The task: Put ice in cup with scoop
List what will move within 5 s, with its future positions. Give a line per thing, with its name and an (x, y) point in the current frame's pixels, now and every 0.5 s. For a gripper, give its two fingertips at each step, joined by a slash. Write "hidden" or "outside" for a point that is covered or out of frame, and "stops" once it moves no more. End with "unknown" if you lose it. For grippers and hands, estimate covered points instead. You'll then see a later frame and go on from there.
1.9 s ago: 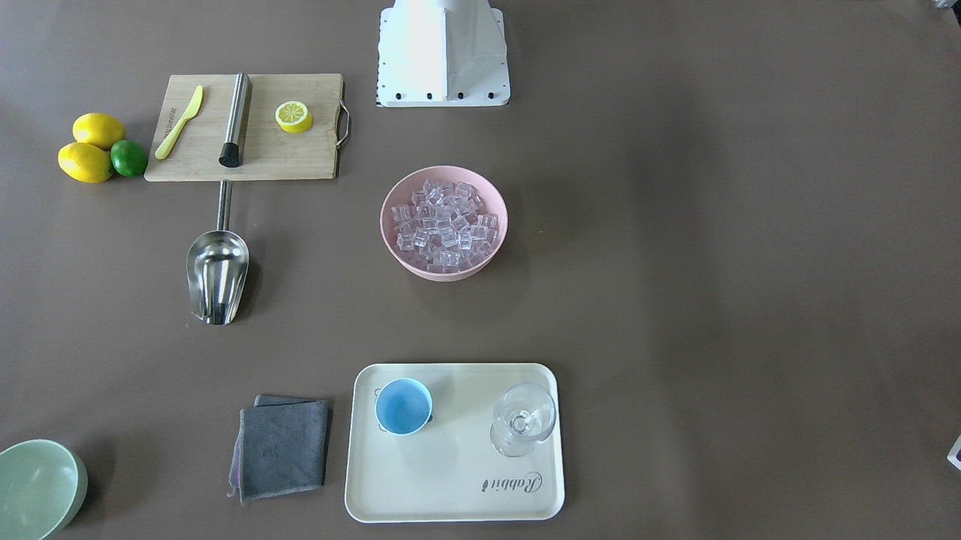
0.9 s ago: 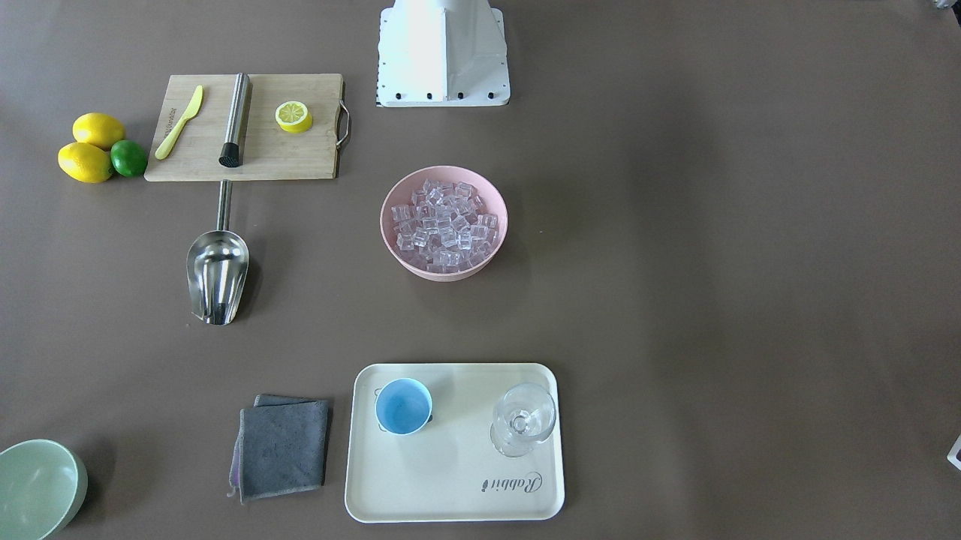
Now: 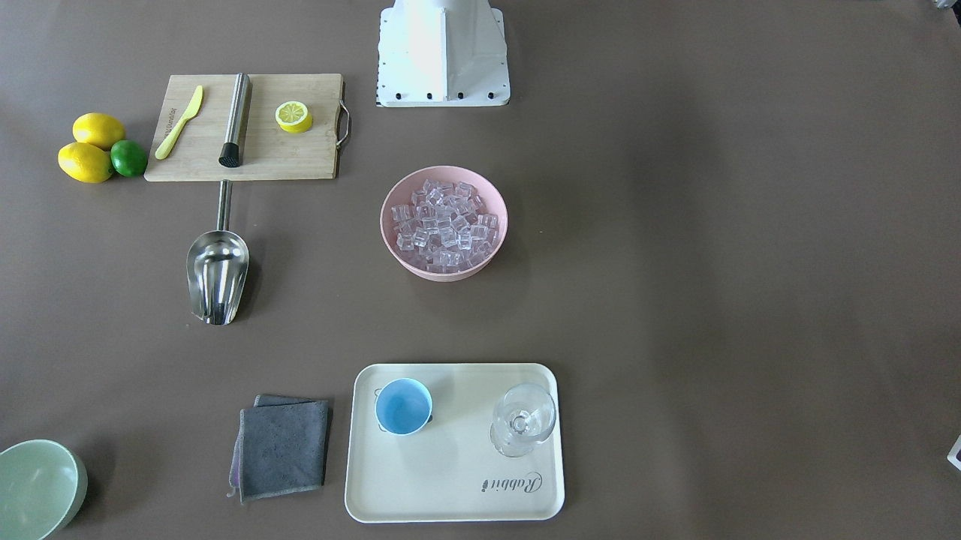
metal scoop: (219, 264) (219, 264) (219, 264) (219, 264) (219, 264) (219, 264) (219, 264) (220, 263) (221, 261) (201, 255) (180, 248)
robot's left gripper: outside outside outside (949, 200)/(889, 176) (854, 213)/(802, 180) (769, 227)/(726, 187) (717, 236)/(682, 194) (687, 241)/(655, 199) (662, 240)/(634, 198) (650, 238)/(624, 196) (623, 234)/(602, 193)
robot's right gripper: outside (129, 196)/(67, 198) (218, 189)/(160, 191) (240, 197)/(185, 199) (247, 211)/(195, 212) (250, 210)/(200, 210) (252, 208)/(203, 208) (247, 208)/(212, 209) (237, 206)/(226, 206) (222, 191)/(210, 192) (166, 192)/(152, 197)

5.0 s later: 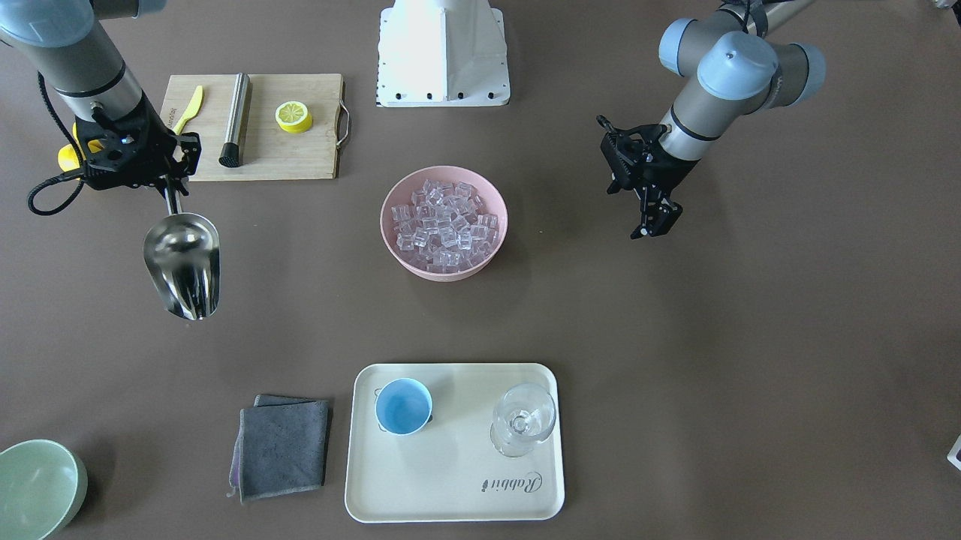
metal scoop: (180, 249) (186, 227) (198, 205) (261, 183) (325, 162) (379, 146) (384, 161) (389, 176) (394, 188) (395, 191) (400, 197)
robot's left gripper: (623, 234)/(603, 193) (597, 226)/(581, 185) (578, 220)/(564, 178) (565, 220)/(552, 179) (550, 221)/(538, 181) (533, 227)/(523, 188) (527, 236)/(517, 198) (518, 243)/(507, 205) stops
robot's right gripper: (166, 193)/(152, 197) (164, 154)/(149, 159) (186, 135)/(171, 142) (257, 117)/(244, 123) (288, 91)/(279, 101) (314, 85)/(307, 96) (312, 99)/(304, 110) (322, 125)/(315, 135) (331, 138)/(325, 149) (330, 141)/(325, 152) (332, 153)/(327, 163)

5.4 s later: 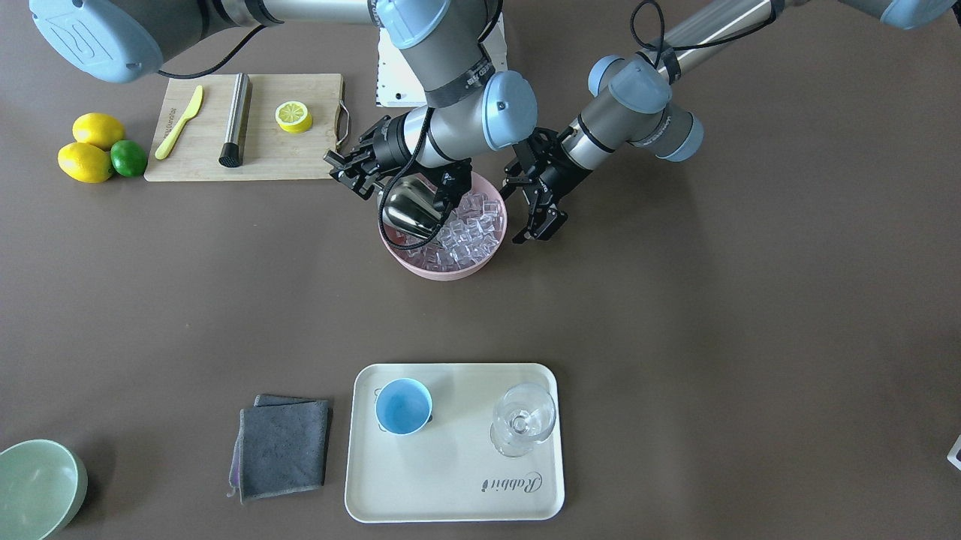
metal scoop: (404, 202) (399, 202) (394, 202) (400, 202) (406, 199) (411, 193) (417, 187) (424, 177) (428, 173) (412, 195) (378, 222)
portion of clear ice cubes: (451, 226) (451, 224) (452, 222) (453, 217) (450, 210) (444, 202) (439, 193) (440, 183) (439, 180) (423, 203) (386, 234)
robot's left gripper: (516, 244)/(499, 205) (517, 246)/(499, 207) (518, 247)/(499, 208) (519, 247)/(500, 209) (519, 247)/(500, 209) (519, 248)/(500, 209) (519, 247)/(500, 209) (519, 247)/(500, 209) (521, 246)/(502, 207) (527, 240)/(507, 202) (552, 225)/(529, 187)
robot's right gripper: (340, 167)/(335, 177) (333, 174)/(328, 185) (328, 185)/(325, 195) (337, 195)/(334, 205) (337, 199)/(334, 209) (341, 193)/(338, 203) (347, 184)/(344, 194) (353, 176)/(351, 186) (365, 182)/(364, 192) (356, 188)/(351, 199) (338, 195)/(327, 203)

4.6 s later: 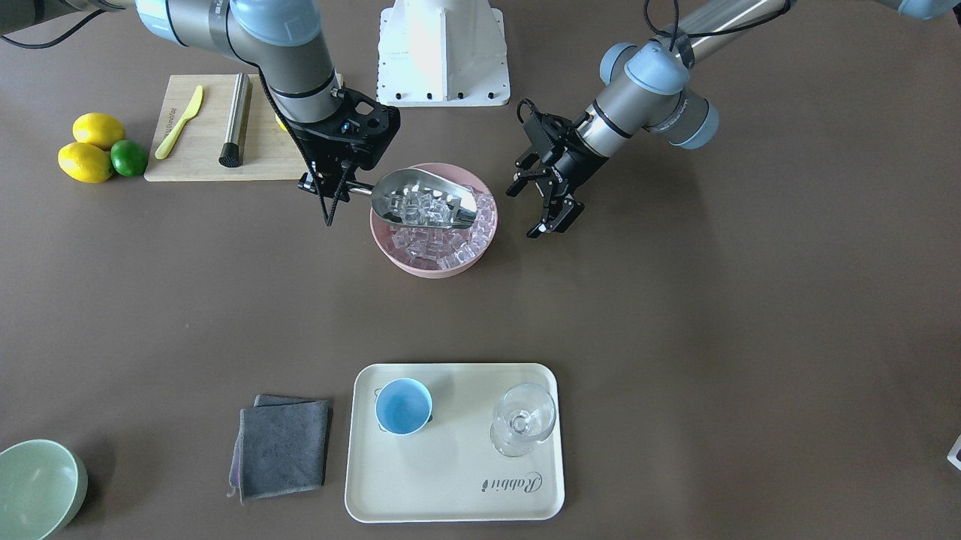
metal scoop: (410, 198) (372, 227) (353, 253) (365, 275) (377, 296) (388, 309) (396, 308) (404, 307) (406, 300) stops
portion of clear ice cubes: (420, 207) (380, 239) (359, 267) (369, 288) (380, 308) (389, 321) (396, 324) (404, 327) (405, 339) (404, 368) (402, 404)
robot's left gripper: (530, 238)/(510, 200) (558, 223)/(534, 185) (619, 221)/(586, 184) (739, 225)/(695, 186) (847, 218)/(790, 185) (948, 198)/(888, 175) outside/(956, 167) outside outside outside outside
robot's right gripper: (353, 189)/(348, 199) (336, 196)/(325, 203) (333, 203)/(320, 204) (341, 216)/(328, 217) (387, 232)/(373, 233) (420, 234)/(406, 235) (420, 232)/(407, 232) (422, 224)/(409, 224) (428, 212)/(415, 211) stops

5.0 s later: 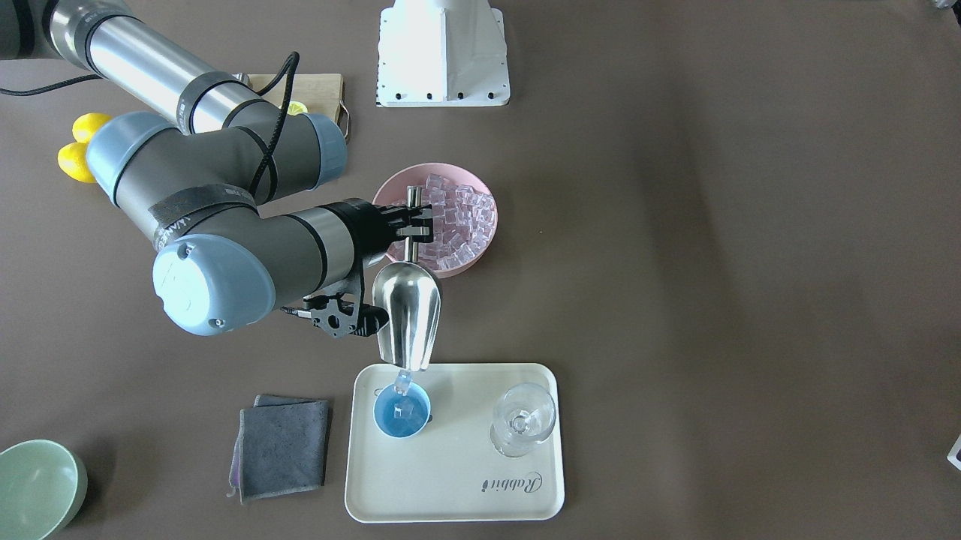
metal scoop: (407, 295) (399, 295) (392, 295) (342, 279) (286, 260) (237, 244) (233, 247) (230, 250) stops
robot's right gripper: (429, 210)/(416, 209) (426, 209)/(413, 209) (368, 206)/(355, 206) (296, 181)/(283, 181) (268, 168)/(256, 168) (254, 182)/(242, 183) (248, 188)/(236, 188) (245, 191)/(234, 192) (245, 194)/(233, 195) (249, 196)/(229, 196) (263, 189)/(212, 193)

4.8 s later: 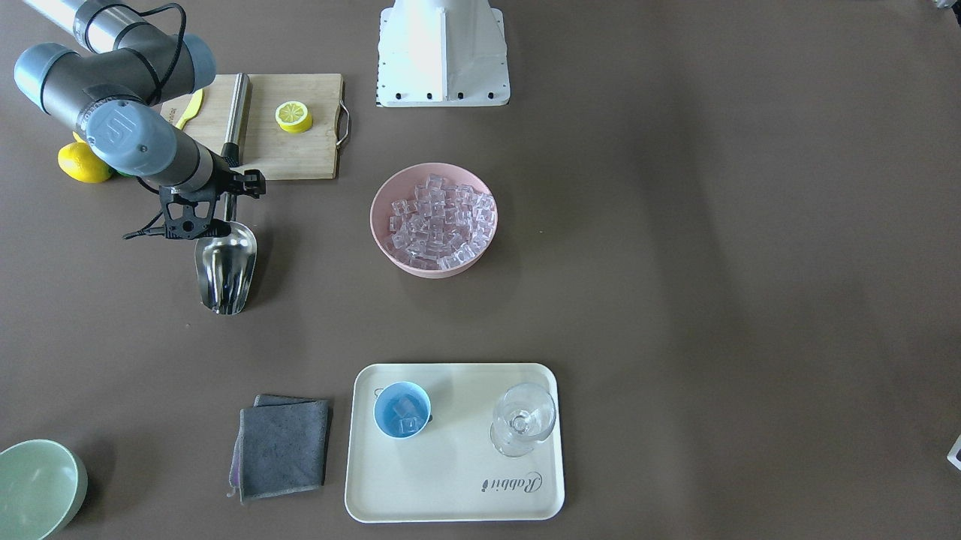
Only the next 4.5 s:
robot's right gripper: (260, 192)/(216, 195) (252, 190)/(198, 194) (177, 206)/(118, 212) (15, 204)/outside outside outside outside stops

